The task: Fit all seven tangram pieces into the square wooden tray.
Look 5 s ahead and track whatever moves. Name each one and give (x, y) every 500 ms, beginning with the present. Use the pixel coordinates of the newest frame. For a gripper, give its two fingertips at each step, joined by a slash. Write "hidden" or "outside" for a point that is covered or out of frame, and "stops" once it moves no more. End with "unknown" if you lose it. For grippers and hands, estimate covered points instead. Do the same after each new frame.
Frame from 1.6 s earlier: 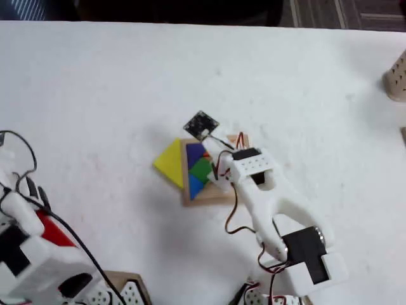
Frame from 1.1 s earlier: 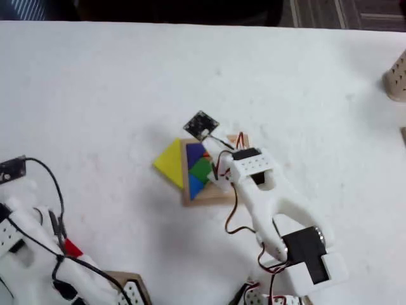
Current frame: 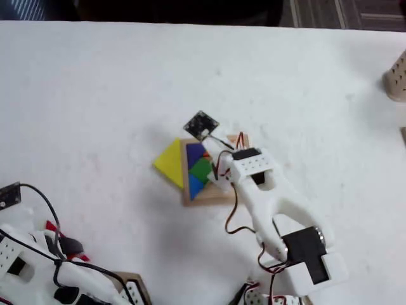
large red triangle: (62, 248) (64, 244) (65, 239) (73, 230) (84, 218) (89, 218) (93, 218) (94, 213) (93, 191) (120, 156) (189, 129)
left gripper: (82, 248)/(56, 243) (81, 244)/(57, 238) (80, 240)/(58, 233) (81, 230)/(64, 225) (83, 217)/(74, 215) (94, 211)/(85, 210) (101, 211)/(91, 210) (102, 209)/(92, 207) (100, 187)/(91, 185) (126, 153)/(118, 151) (194, 132)/(187, 128)
right gripper: (214, 174)/(221, 171) (214, 174)/(221, 171) (214, 174)/(221, 171) (214, 174)/(221, 171) (214, 174)/(221, 171) (214, 174)/(221, 171) (214, 174)/(221, 171) (214, 174)/(222, 171) (221, 176)/(229, 173) (242, 180)/(250, 178) (269, 182)/(277, 181)

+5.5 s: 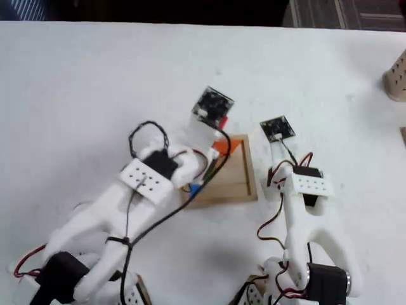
large red triangle: (213, 141) (218, 164) (214, 179) (216, 183) (218, 187) (220, 191) (221, 193) (221, 194) (221, 194) (221, 194) (218, 192)
left gripper: (216, 149)/(209, 144) (219, 172)/(214, 165) (214, 186)/(211, 178) (215, 193)/(211, 184) (215, 200)/(212, 189) (216, 207)/(210, 192) (208, 203)/(200, 186) (189, 186)/(181, 171) (154, 162)/(144, 155) (131, 151)/(121, 149) (128, 149)/(118, 148)
right gripper: (269, 182)/(277, 181) (269, 182)/(277, 182) (269, 182)/(277, 182) (280, 183)/(288, 183) (290, 183)/(299, 184) (296, 184)/(305, 185) (293, 183)/(301, 185) (286, 183)/(294, 184) (274, 189)/(283, 189) (246, 207)/(254, 204) (224, 210)/(232, 206)

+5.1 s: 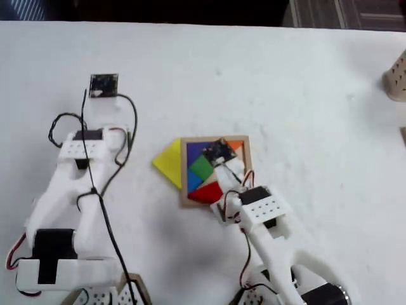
large red triangle: (217, 192) (215, 180) (213, 169) (211, 161) (213, 162) (213, 168) (214, 174) (216, 177) (216, 177) (218, 176) (219, 176)
square wooden tray: (217, 171) (215, 164) (214, 159) stops
purple triangle: (195, 151) (193, 145) stops
orange parallelogram: (223, 147) (221, 140) (219, 136) stops
green square: (203, 167) (202, 161) stops
small blue triangle: (193, 181) (192, 176) stops
right gripper: (220, 210)/(228, 206) (219, 193)/(227, 189) (217, 180)/(226, 176) (220, 170)/(228, 167) (228, 163)/(236, 160) (231, 163)/(239, 160) (234, 163)/(242, 161) (246, 161)/(254, 160) (207, 184)/(215, 180) (216, 185)/(224, 181) (227, 182)/(236, 179)

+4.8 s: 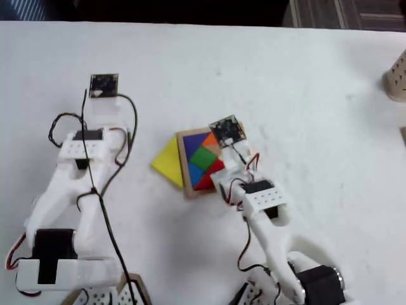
large yellow triangle: (169, 163) (169, 163) (169, 163) (169, 163) (168, 161) (165, 160) (161, 159) (160, 159) (160, 159) (158, 159) (157, 158)
left gripper: (128, 149)/(118, 147) (128, 149)/(118, 147) (128, 149)/(118, 147) (149, 155)/(139, 152) (174, 165)/(158, 160) (183, 170)/(166, 165) (171, 168)/(155, 164) (171, 162)/(149, 157) (181, 166)/(146, 159) (170, 161)/(137, 153) (170, 163)/(136, 154)
right gripper: (221, 186)/(229, 182) (237, 177)/(246, 175) (232, 175)/(240, 173) (240, 170)/(248, 169) stops

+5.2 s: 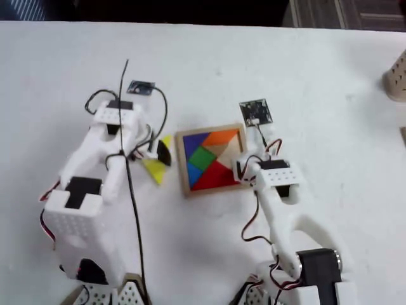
large yellow triangle: (157, 158) (154, 153) (154, 152) (153, 152) (153, 152) (154, 152) (154, 151) (153, 149) (152, 155) (166, 174) (169, 180)
left gripper: (170, 163)/(136, 154) (163, 163)/(140, 155) (166, 159)/(135, 152) (169, 158)/(139, 146) (170, 157)/(140, 144) (167, 158)/(141, 145) (163, 153)/(143, 143) (158, 145)/(145, 139) (154, 153)/(143, 144) (166, 177)/(157, 164) (172, 186)/(157, 173)

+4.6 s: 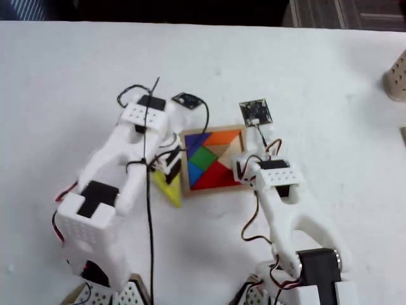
large red triangle: (218, 178) (218, 178) (218, 178) (218, 178) (218, 178) (218, 178) (219, 178) (222, 178) (226, 179) (229, 180) (232, 180)
large yellow triangle: (169, 178) (169, 180) (168, 182) (167, 184) (166, 182) (164, 178) (164, 172) (171, 174) (178, 171) (182, 171) (187, 169)
square wooden tray: (216, 160) (216, 160) (216, 160) (216, 160) (216, 160) (216, 160) (217, 160) (221, 160) (226, 161) (231, 162) (233, 162)
purple triangle: (194, 142) (194, 142) (194, 142) (194, 142) (194, 142) (195, 142) (196, 142) (201, 141) (209, 141) (214, 141) (217, 141)
orange parallelogram: (221, 137) (221, 137) (221, 137) (221, 137) (221, 137) (222, 137) (223, 137) (228, 138) (236, 140) (242, 140) (244, 140)
green square: (203, 158) (203, 158) (203, 158) (203, 158) (203, 158) (203, 158) (204, 158) (208, 158) (214, 158) (220, 158) (222, 158)
small blue triangle: (194, 173) (194, 173) (194, 173) (194, 173) (194, 173) (194, 173) (195, 173) (198, 172) (203, 172) (207, 172) (210, 172)
small brown triangle: (218, 149) (218, 149) (218, 149) (218, 149) (218, 149) (218, 149) (219, 149) (223, 150) (230, 150) (235, 151) (238, 152)
left gripper: (169, 182)/(160, 169) (172, 186)/(156, 174) (176, 191)/(151, 180) (178, 193)/(147, 184) (176, 188)/(145, 181) (171, 179)/(147, 175) (166, 169)/(154, 164) (177, 170)/(166, 165) (185, 168)/(175, 164) (189, 173)/(177, 168) (195, 191)/(180, 186)
right gripper: (239, 170)/(247, 169) (239, 170)/(247, 169) (239, 170)/(247, 169) (239, 170)/(247, 169) (239, 170)/(247, 169) (239, 170)/(247, 169) (239, 170)/(247, 169) (240, 170)/(248, 169) (245, 168)/(253, 167) (252, 167)/(260, 166) (256, 166)/(264, 166)

